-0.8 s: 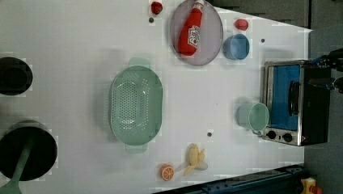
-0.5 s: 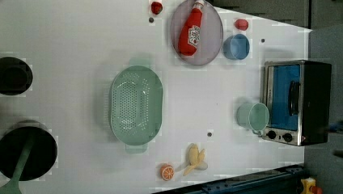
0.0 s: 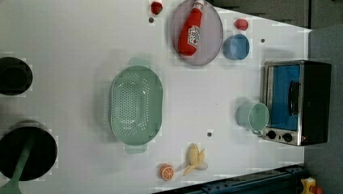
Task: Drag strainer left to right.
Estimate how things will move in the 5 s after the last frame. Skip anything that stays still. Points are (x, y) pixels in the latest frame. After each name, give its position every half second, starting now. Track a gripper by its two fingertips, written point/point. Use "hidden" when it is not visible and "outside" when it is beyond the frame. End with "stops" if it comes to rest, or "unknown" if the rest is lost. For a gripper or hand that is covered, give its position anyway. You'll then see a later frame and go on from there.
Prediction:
green oval strainer: (136, 106) (136, 106) (136, 106) (136, 106) (138, 106) (145, 107) (153, 107) (162, 107) (178, 106) (198, 104) (215, 102)
black robot gripper: outside (246, 104)/(271, 136) (176, 107)/(191, 138) (140, 105)/(148, 133) (141, 98)/(146, 124) (149, 95)/(152, 120) (156, 95)/(158, 120) (164, 96)/(166, 120) (181, 94)/(182, 118) (202, 92)/(202, 115) (218, 91)/(218, 113)

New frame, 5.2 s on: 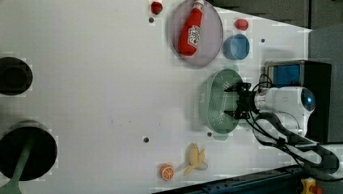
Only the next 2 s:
green oval strainer: (222, 102) (230, 102) stops
black robot gripper: (224, 91)/(224, 112) (232, 90)/(233, 111) (240, 90)/(245, 112) (268, 94)/(279, 119) (292, 96)/(304, 123)

